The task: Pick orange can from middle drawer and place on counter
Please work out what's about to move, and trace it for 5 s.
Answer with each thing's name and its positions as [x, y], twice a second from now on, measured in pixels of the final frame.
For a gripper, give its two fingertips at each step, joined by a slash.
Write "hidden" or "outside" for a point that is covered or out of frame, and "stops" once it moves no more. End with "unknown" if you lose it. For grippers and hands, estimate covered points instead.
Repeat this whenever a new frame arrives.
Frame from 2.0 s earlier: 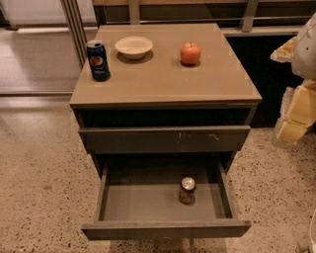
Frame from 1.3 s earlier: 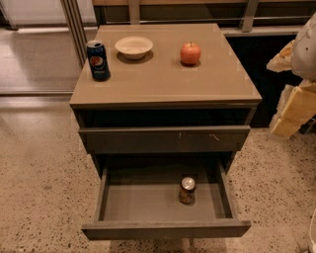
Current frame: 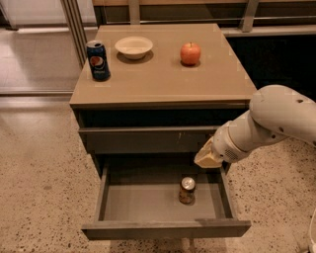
robot gripper with yellow fingers: [195, 162]/[196, 157] [197, 166]/[198, 162] [205, 180]/[206, 176] [209, 190]/[210, 185] [208, 191]/[209, 186] [206, 193]/[207, 187] [201, 191]/[203, 186] [198, 203]/[204, 175] [193, 206]/[200, 171] [189, 204]/[195, 172] [184, 202]/[189, 172]

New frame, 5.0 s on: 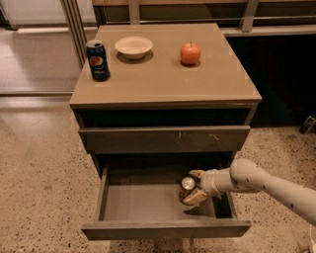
orange can: [187, 191] [185, 189] [184, 187] [182, 182] [181, 176] [182, 170] [182, 159] [185, 130] [184, 126] [185, 100] [185, 82]
robot gripper with yellow fingers: [184, 202]/[189, 172] [182, 198]/[186, 172] [181, 194]/[183, 172] [179, 188]/[180, 168] [178, 183]/[179, 161] [178, 177]/[180, 154] [178, 167]/[181, 142] [180, 136]/[184, 108] [178, 132]/[183, 104] [180, 104]/[185, 80] [180, 84]/[185, 62]

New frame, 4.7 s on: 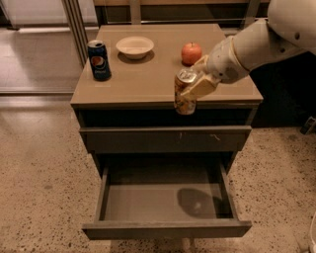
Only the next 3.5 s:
orange can: [186, 91] [184, 77] [182, 62] [181, 65] [181, 68] stops
robot gripper with yellow fingers: [181, 95]/[186, 72] [179, 79]/[185, 58] [177, 63]/[184, 44] [175, 65]/[183, 46] [176, 68]/[184, 49] [176, 69]/[185, 51] stops

